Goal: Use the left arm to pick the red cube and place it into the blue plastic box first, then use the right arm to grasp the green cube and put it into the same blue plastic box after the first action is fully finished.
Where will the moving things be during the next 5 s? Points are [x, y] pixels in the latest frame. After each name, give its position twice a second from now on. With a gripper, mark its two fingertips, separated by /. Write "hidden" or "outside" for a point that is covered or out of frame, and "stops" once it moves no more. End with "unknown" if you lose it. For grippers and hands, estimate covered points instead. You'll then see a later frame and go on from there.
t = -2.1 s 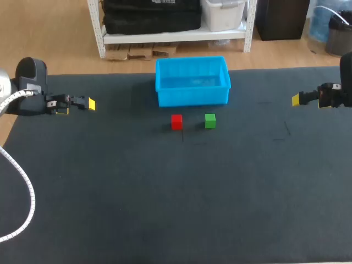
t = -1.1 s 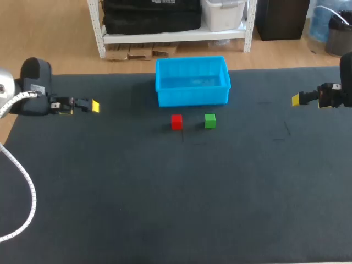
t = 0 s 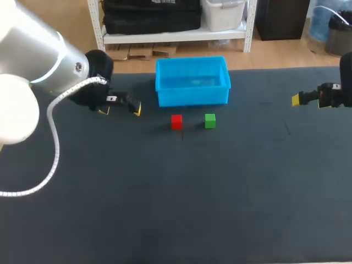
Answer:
robot's left gripper: [107, 111]/[136, 113] [107, 111]/[137, 113] [125, 114]/[156, 116] [135, 111]/[167, 112] [146, 108]/[178, 108] [153, 107]/[184, 106] [158, 112]/[189, 111] [159, 113]/[189, 112] [161, 118]/[190, 117] [162, 121]/[190, 120] [160, 122]/[189, 121]

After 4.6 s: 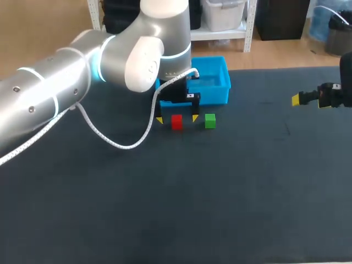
red cube: [177, 122] [177, 122] [177, 122] [177, 113] [175, 97] [172, 87] [171, 82] [174, 78] [176, 71] stops
robot's left gripper: [162, 121]/[190, 120] [161, 123]/[188, 121] [170, 123]/[180, 122] [169, 116]/[179, 116] [170, 97]/[180, 97] [165, 81]/[176, 81] [163, 82]/[174, 82] [168, 79]/[179, 78] [169, 70]/[180, 69] stops

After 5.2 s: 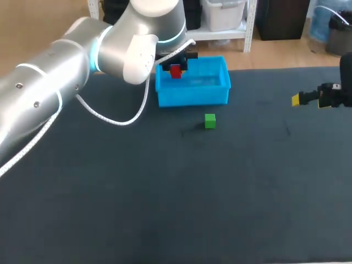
red cube: [175, 71] [176, 74] [175, 85] [173, 90] stops
robot's left gripper: [170, 71]/[180, 71] [170, 72]/[180, 72] [167, 74]/[179, 74] [161, 71]/[188, 71] [153, 71]/[181, 72] [137, 82]/[167, 83] [127, 100]/[157, 103] [109, 111]/[137, 116] [95, 121]/[123, 126] [92, 121]/[117, 128] [92, 120]/[117, 127]
robot's right gripper: [293, 104]/[318, 105] [293, 104]/[318, 105] [293, 104]/[318, 105] [293, 104]/[318, 105] [293, 104]/[318, 105] [293, 104]/[318, 105] [293, 104]/[318, 105] [293, 104]/[318, 105] [293, 104]/[318, 105] [293, 104]/[318, 105] [287, 98]/[312, 97]

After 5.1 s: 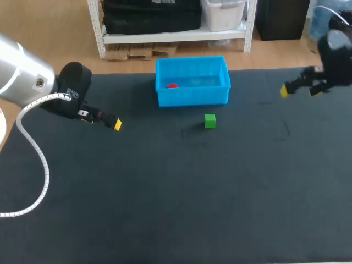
robot's right gripper: [282, 95]/[309, 94] [251, 92]/[281, 88] [240, 96]/[270, 90] [239, 95]/[269, 90] [224, 99]/[256, 97] [206, 107]/[236, 105] [199, 118]/[228, 114] [198, 120]/[226, 116] [197, 124]/[225, 120] [205, 124]/[219, 122] [208, 121]/[218, 119]

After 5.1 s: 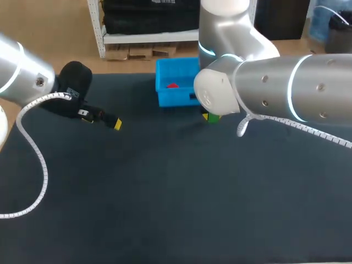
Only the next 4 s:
green cube: [213, 116] [214, 99] [215, 84] [216, 77] [217, 72] [217, 67] [216, 65] [211, 69] hidden
robot's right gripper: [208, 118]/[218, 117] [209, 103]/[219, 102] [209, 81]/[220, 79] [209, 81]/[220, 79] [210, 75]/[220, 74] [211, 67]/[222, 65] [210, 68]/[220, 67] [206, 72]/[215, 71] [205, 74]/[214, 74]

